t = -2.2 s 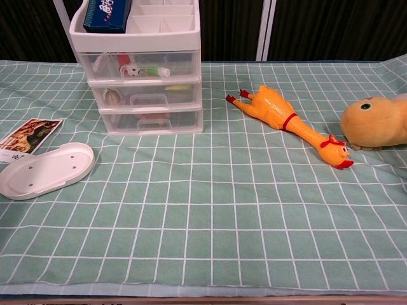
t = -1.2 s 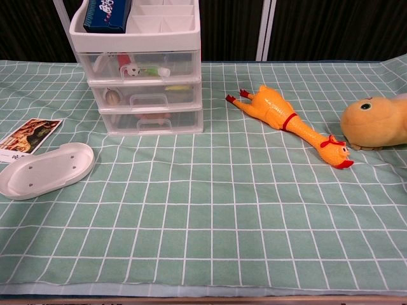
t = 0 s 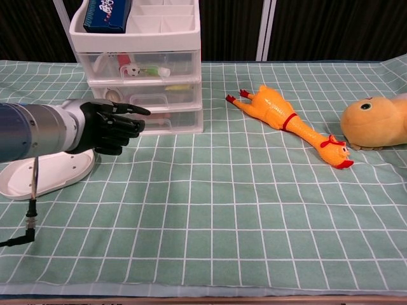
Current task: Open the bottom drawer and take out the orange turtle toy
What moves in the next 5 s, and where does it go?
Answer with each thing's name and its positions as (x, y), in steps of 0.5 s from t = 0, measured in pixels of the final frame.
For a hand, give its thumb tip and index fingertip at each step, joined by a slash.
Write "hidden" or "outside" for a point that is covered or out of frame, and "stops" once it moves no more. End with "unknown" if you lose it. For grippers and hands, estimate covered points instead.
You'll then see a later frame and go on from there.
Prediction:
white plastic drawer cabinet: (141, 65) (141, 65) (141, 65) (143, 65) (149, 64) (154, 65) (156, 66) (156, 66) (156, 66) (156, 66) (153, 67)
clear plastic drawer: (154, 117) (154, 117) (154, 117) (156, 116) (160, 116) (164, 119) (167, 124) (167, 125) (167, 125) (167, 125) (163, 131)
orange and pink turtle toy: (153, 116) (153, 116) (153, 116) (154, 115) (158, 115) (161, 119) (163, 124) (163, 124) (163, 124) (163, 124) (160, 130)
dark blue carton: (108, 13) (108, 13) (108, 13) (110, 13) (115, 13) (120, 14) stops
red bottle cap: (127, 100) (127, 100) (127, 100) (129, 100) (132, 100) (134, 102) hidden hidden hidden hidden (134, 117)
black five-fingered robot hand: (149, 113)/(142, 123) (162, 122)/(160, 131) (167, 127)/(168, 136) (172, 129)/(175, 137) (178, 128)/(181, 136) (184, 135)/(184, 143) (185, 143)/(184, 154) (185, 143)/(184, 161) (185, 128)/(179, 151) (166, 122)/(158, 145) (145, 139)/(134, 152)

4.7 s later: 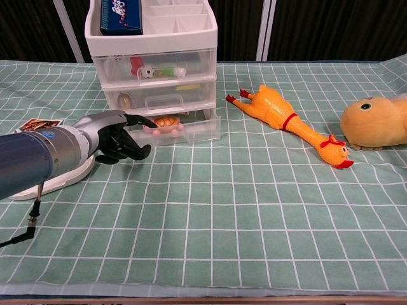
white plastic drawer cabinet: (156, 66) (151, 68) (149, 69) stops
clear plastic drawer: (167, 125) (160, 135) (158, 143) (155, 151) (155, 152) (155, 152) (155, 152) (155, 152) (156, 153) stops
orange and pink turtle toy: (163, 124) (157, 134) (155, 145) (153, 156) (152, 157) (152, 157) (152, 157) (152, 157) (154, 158) (156, 146) (135, 139)
dark blue carton: (121, 15) (117, 16) (116, 17) stops
red bottle cap: hidden (134, 117) (131, 124) (127, 134) (127, 134) (127, 134) (127, 134) (127, 135) (128, 136) (129, 136) hidden
small white box: (178, 109) (178, 118) (176, 126) (174, 135) (174, 135) (174, 135) (174, 135) (174, 135) (176, 136) stops
black five-fingered robot hand: (156, 126)/(148, 147) (137, 147)/(125, 154) (133, 159)/(119, 166) (130, 172)/(114, 178) (133, 139)/(121, 157) (138, 131)/(130, 149) (138, 140)/(132, 156) (136, 146)/(131, 161) (139, 147)/(134, 159) (142, 131)/(137, 141) (121, 123)/(114, 133)

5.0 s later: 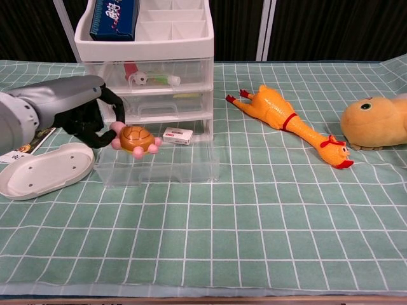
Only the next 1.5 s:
orange and pink turtle toy: (135, 139) (107, 186) (109, 208) (109, 208)
black five-fingered robot hand: (121, 123)/(114, 133) (93, 168)/(85, 179) (89, 168)/(72, 202) outside

